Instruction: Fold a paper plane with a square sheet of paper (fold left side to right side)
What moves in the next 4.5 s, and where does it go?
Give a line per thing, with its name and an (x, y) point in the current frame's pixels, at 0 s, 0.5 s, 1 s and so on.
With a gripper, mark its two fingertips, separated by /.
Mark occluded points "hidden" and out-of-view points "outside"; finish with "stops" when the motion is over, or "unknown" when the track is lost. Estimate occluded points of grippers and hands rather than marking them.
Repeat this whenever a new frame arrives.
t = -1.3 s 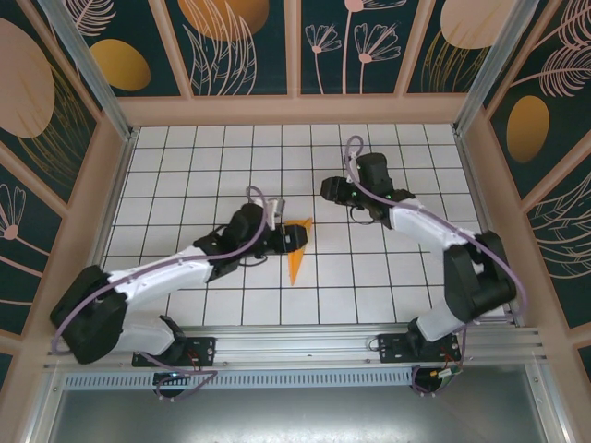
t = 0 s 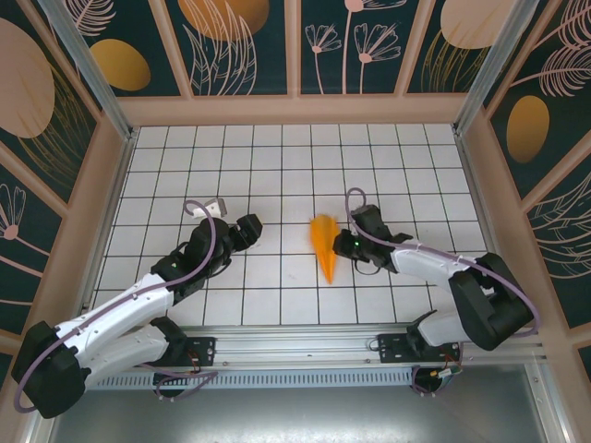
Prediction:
orange paper plane: (325, 245) (331, 246) (330, 246) (330, 236) (331, 216) (329, 207) stops
robot's left gripper: (236, 227)/(256, 219) (234, 226)/(257, 217) (234, 225)/(258, 217) (233, 225)/(257, 216) (232, 224)/(257, 215) (230, 225)/(258, 217) (206, 204)/(234, 192) (148, 204)/(178, 187) (149, 212)/(182, 202) (155, 204)/(188, 197)
robot's right gripper: (335, 244)/(337, 245) (330, 232)/(343, 234) (326, 260)/(339, 260) (331, 263)/(334, 263) (332, 217)/(332, 217) (330, 220)/(336, 220) (350, 188)/(374, 191) (406, 201)/(436, 213) (403, 203)/(434, 210) (401, 200)/(432, 206)

